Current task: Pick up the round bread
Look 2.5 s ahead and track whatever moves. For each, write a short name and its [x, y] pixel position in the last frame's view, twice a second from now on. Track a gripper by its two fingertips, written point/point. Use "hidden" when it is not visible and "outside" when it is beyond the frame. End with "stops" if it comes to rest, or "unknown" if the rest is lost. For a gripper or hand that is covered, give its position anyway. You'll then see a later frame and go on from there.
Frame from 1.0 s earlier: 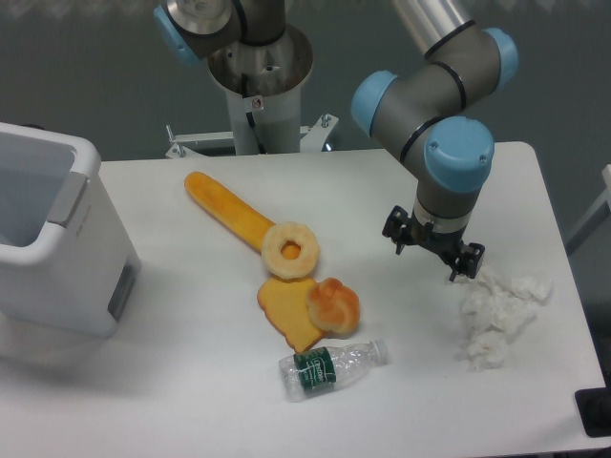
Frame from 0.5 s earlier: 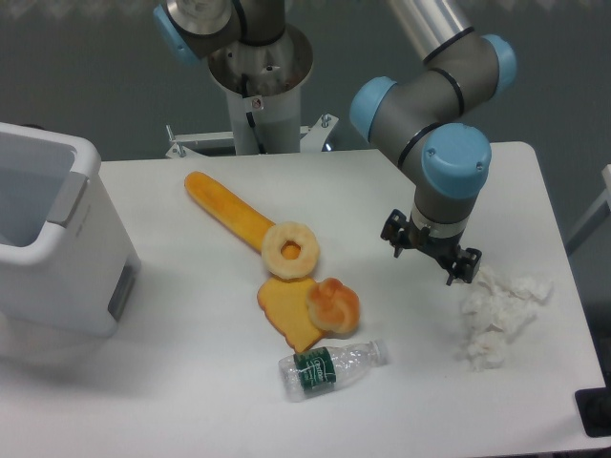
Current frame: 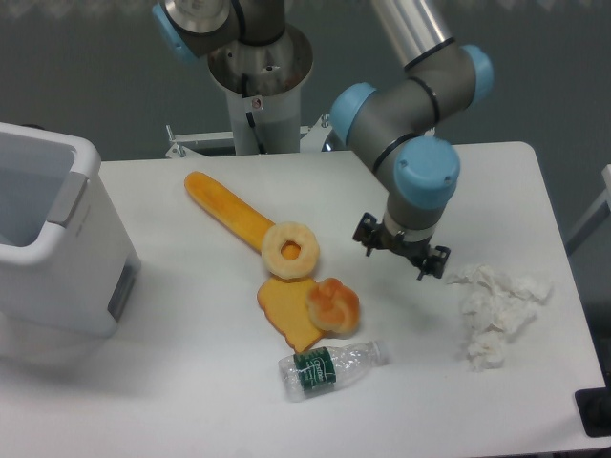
round knotted bread roll: [333, 305] [333, 305] [333, 305] [329, 305] [345, 302] [386, 290]
gripper: [419, 271]/[372, 250] [380, 286]/[333, 268] [365, 301]/[321, 286] [344, 298]/[344, 298] [357, 293]/[357, 293] [398, 280]/[398, 280]

